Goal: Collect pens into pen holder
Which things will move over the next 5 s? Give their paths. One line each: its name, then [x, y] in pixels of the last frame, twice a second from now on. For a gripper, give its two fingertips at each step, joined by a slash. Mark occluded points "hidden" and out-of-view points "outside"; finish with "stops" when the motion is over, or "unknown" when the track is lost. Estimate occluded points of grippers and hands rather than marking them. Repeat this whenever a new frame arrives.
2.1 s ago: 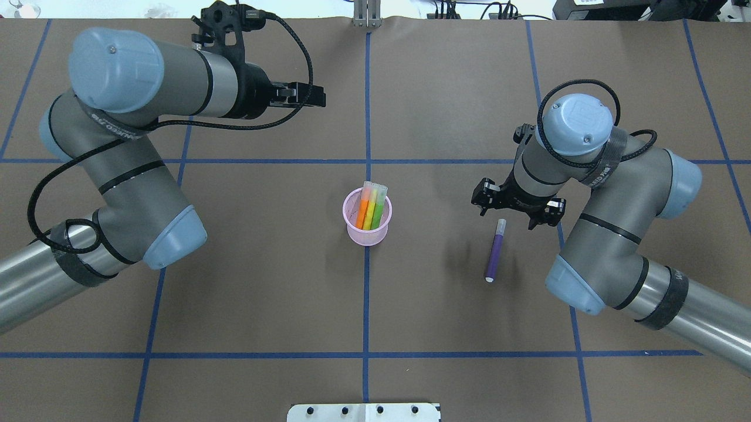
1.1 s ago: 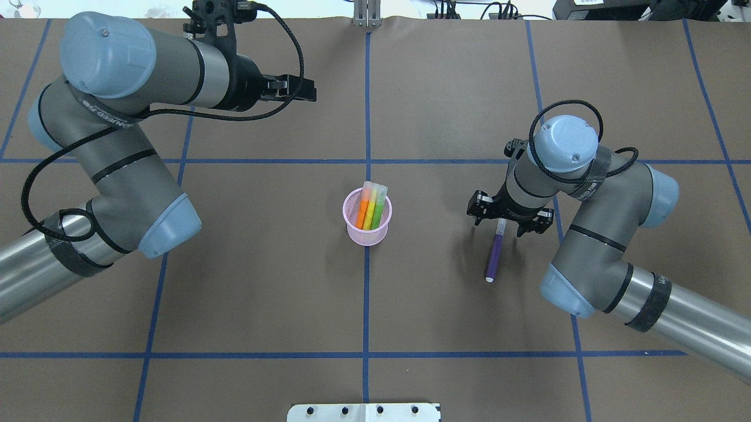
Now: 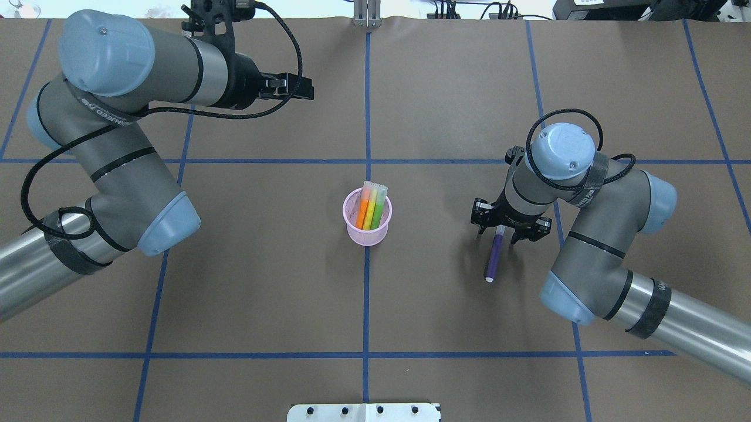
purple highlighter pen: [495, 251] [495, 251] [490, 238] [484, 224] [477, 208] [440, 154] [407, 140] [387, 147] [372, 159] [369, 171] [366, 184]
robot's left gripper: [270, 93]/[311, 93] [270, 93]/[311, 93] [271, 93]/[311, 93] [270, 91]/[309, 92] [237, 84]/[281, 87] [205, 88]/[248, 94] [186, 93]/[228, 100] [182, 97]/[224, 104] [177, 99]/[219, 106] [171, 96]/[212, 105] [169, 97]/[210, 106]
robot's right gripper: [481, 232]/[511, 241] [483, 234]/[511, 243] [490, 238]/[502, 241] [491, 232]/[499, 235] [475, 192]/[483, 195] [437, 131]/[446, 134] [398, 118]/[408, 119] [375, 131]/[384, 130] [362, 148]/[371, 146] [358, 166]/[366, 163] [354, 175]/[363, 173]

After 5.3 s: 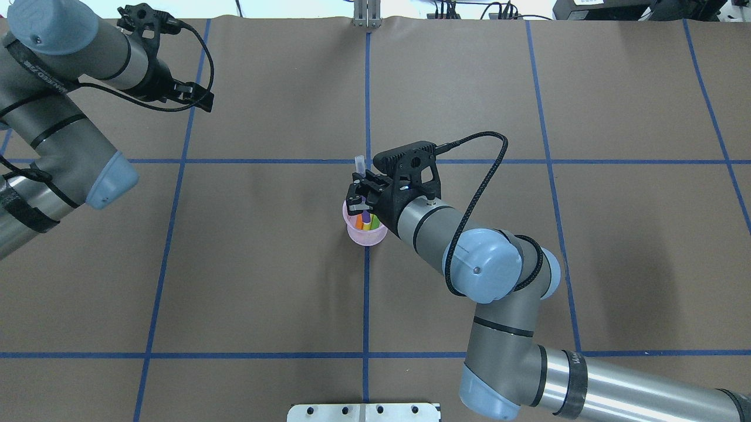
purple highlighter pen: [364, 192] [357, 206] [354, 211] stops
robot's left gripper: [168, 98]/[209, 108] [168, 100]/[209, 109] [155, 89]/[197, 98] [72, 66]/[119, 81] outside/[16, 62] outside outside outside outside outside outside
robot's right gripper: [354, 177]/[363, 175] [335, 174]/[366, 165] [325, 175]/[372, 162] [386, 151]/[436, 140] [523, 124]/[576, 123] [638, 125]/[691, 127] [704, 110]/outside outside outside outside outside

